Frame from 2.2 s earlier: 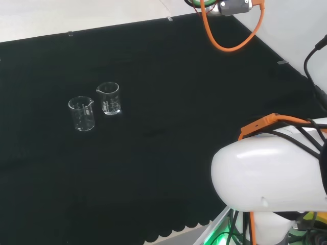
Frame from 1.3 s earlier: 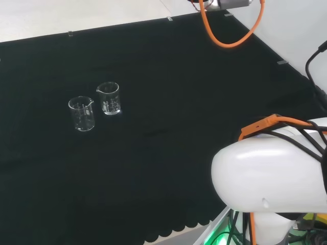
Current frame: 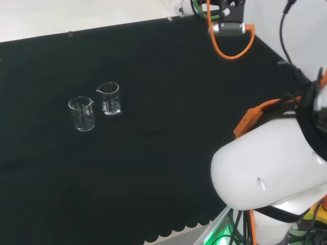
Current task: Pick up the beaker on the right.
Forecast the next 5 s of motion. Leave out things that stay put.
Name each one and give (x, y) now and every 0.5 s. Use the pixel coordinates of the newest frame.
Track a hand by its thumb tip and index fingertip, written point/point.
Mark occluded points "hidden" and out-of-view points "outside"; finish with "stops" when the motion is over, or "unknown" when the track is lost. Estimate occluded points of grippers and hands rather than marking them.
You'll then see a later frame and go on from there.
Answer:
five-fingered robot hand: (177, 10)/(183, 0) (162, 30)/(169, 16) (151, 41)/(159, 24) (143, 53)/(149, 34) (140, 64)/(143, 44) (142, 73)/(141, 52) (140, 81)/(136, 59) (139, 87)/(133, 65) (135, 92)/(129, 70) (129, 94)/(122, 72) (124, 94)/(117, 73)

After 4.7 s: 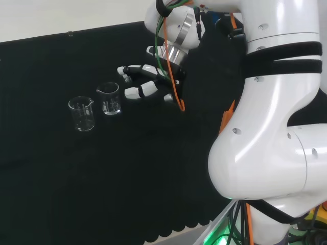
five-fingered robot hand: (126, 93)/(119, 71) (122, 95)/(115, 73) (115, 97)/(108, 77) (114, 99)/(108, 78) (112, 100)/(107, 79) (110, 102)/(105, 80) (108, 102)/(103, 81) (106, 102)/(101, 81) (104, 102)/(99, 82) stops

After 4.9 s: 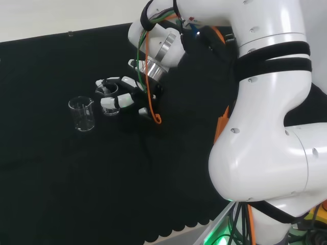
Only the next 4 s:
clear glass beaker: (108, 99) (109, 99) (109, 99) (109, 99) (110, 100) (111, 101) (115, 90) (119, 85) (118, 83)
five-fingered robot hand: (102, 103)/(98, 84) (103, 102)/(99, 84) (102, 103)/(98, 85) (102, 103)/(97, 85) (102, 104)/(99, 88) (102, 106)/(102, 91) (105, 96)/(105, 81) (109, 93)/(107, 76) (109, 91)/(107, 74)

